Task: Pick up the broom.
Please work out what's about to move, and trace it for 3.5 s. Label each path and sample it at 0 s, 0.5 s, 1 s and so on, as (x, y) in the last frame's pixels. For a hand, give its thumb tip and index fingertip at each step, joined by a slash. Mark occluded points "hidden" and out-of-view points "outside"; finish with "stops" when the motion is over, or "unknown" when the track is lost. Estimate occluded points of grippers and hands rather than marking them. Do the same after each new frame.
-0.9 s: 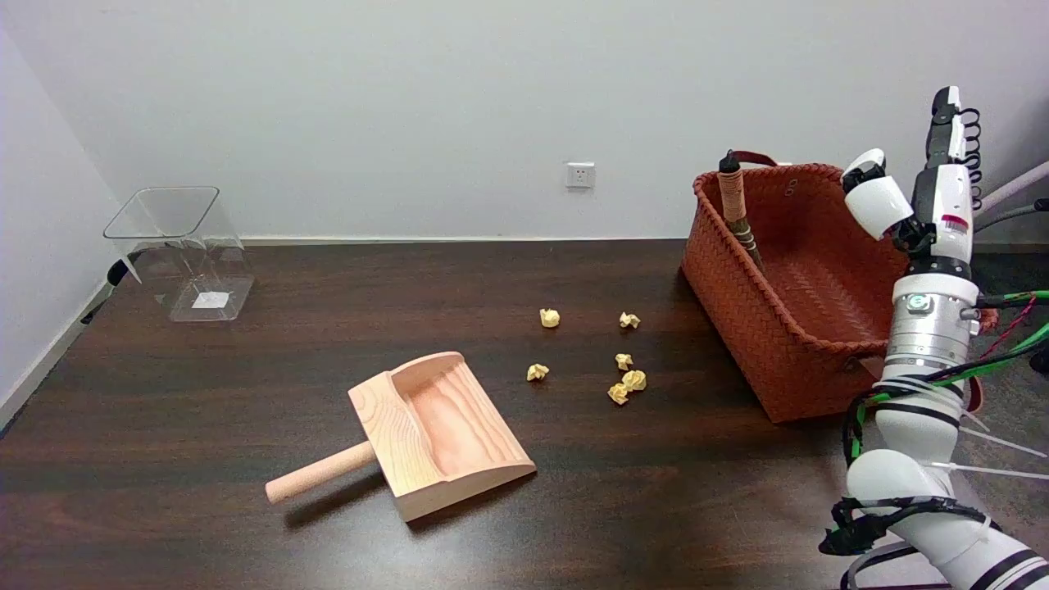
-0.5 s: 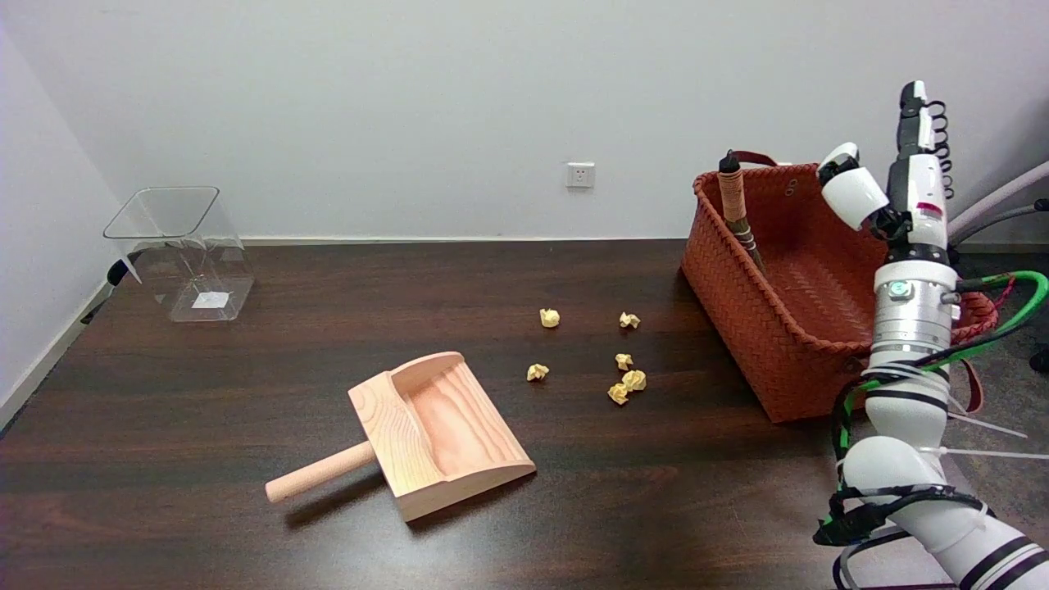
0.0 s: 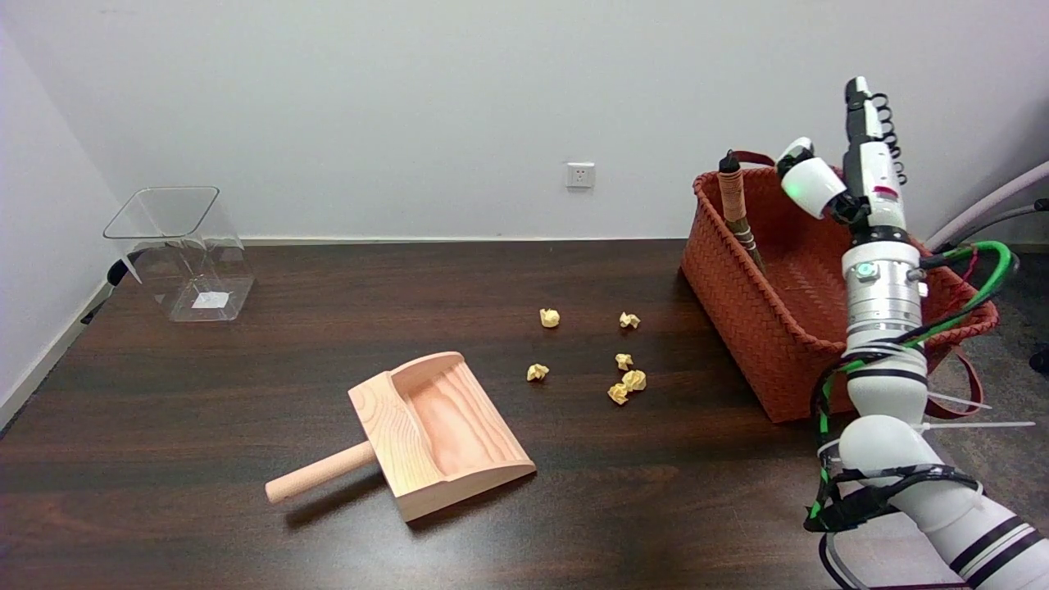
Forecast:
white five-fingered robot hand: (805, 143)/(857, 80) (764, 146)/(806, 85) (739, 151)/(774, 96) (721, 159)/(751, 110) (713, 171)/(746, 128) (700, 178)/(746, 153) (690, 174)/(756, 173) (698, 166)/(767, 167)

